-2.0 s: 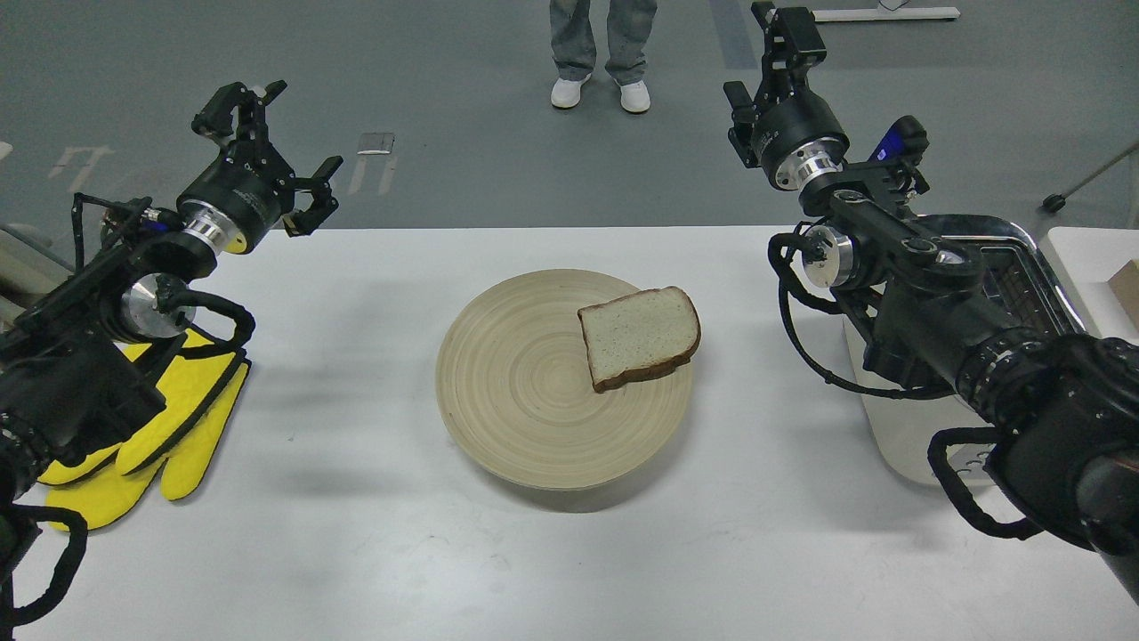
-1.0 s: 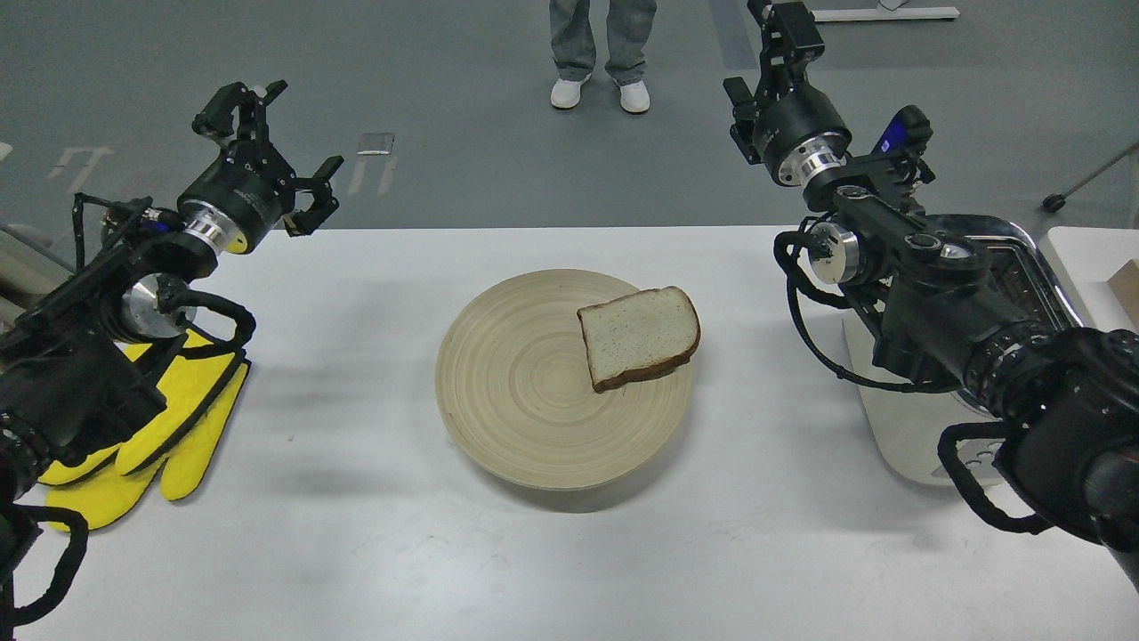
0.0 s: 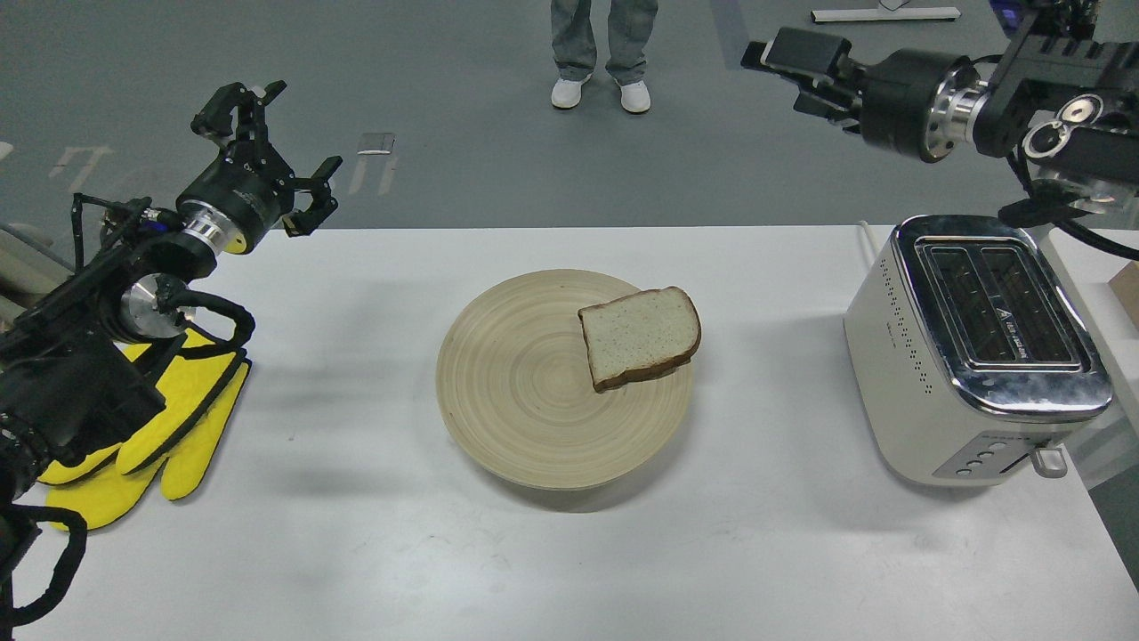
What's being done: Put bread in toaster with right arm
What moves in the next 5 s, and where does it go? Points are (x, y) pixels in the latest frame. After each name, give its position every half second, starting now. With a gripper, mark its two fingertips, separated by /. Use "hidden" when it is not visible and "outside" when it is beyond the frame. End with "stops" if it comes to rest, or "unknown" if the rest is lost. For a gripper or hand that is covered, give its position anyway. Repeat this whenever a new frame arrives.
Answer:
slice of bread: (639, 337) (639, 337) (639, 337) (639, 337) (639, 337) (639, 337) (635, 338) (643, 301) (669, 196) (845, 90) (932, 44)
robot's right gripper: (755, 57)/(801, 101) (705, 237)/(766, 243) (694, 287)/(755, 285) (668, 309)/(728, 309) (666, 317)/(724, 317) (661, 319)/(701, 319) (680, 317)/(680, 317) (678, 296)/(678, 296) (707, 175)/(707, 175) (931, 24)/(931, 24) outside

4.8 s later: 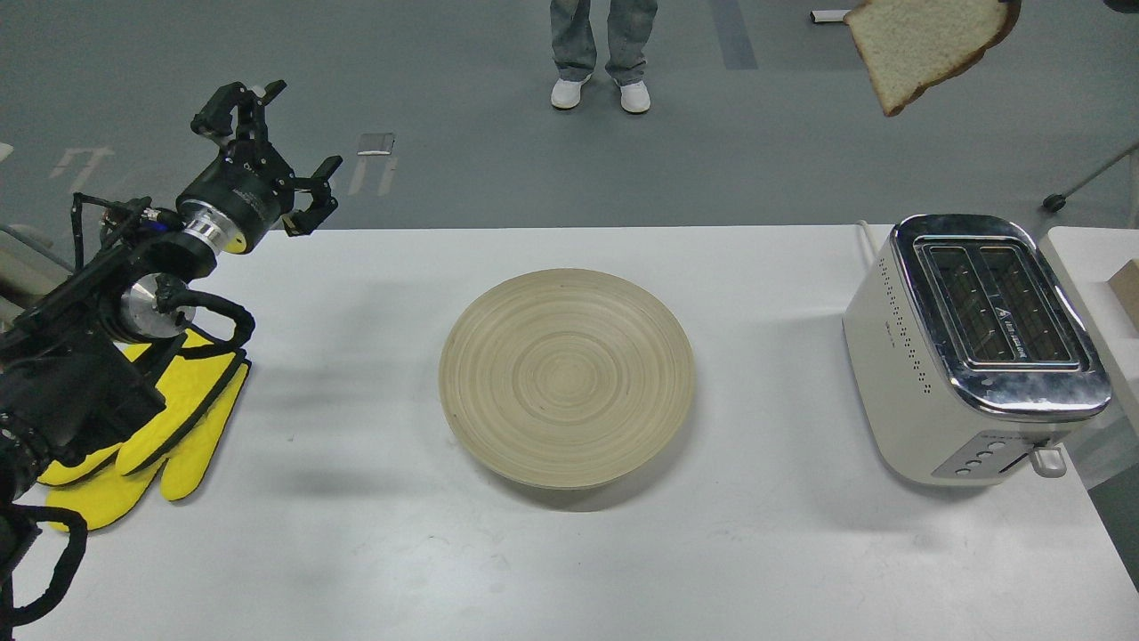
slice of bread: (927, 36) (940, 60) (1008, 125) (1065, 195) (1054, 238) (1026, 265) (992, 287) (967, 304) (963, 308) (963, 308) hidden
robot's right gripper: outside outside (1056, 67)/(1056, 67) outside (1110, 189)/(1110, 189) (1079, 209)/(1079, 209) (1044, 219)/(1090, 214) (1015, 195)/(1120, 188) outside outside outside/(736, 28)

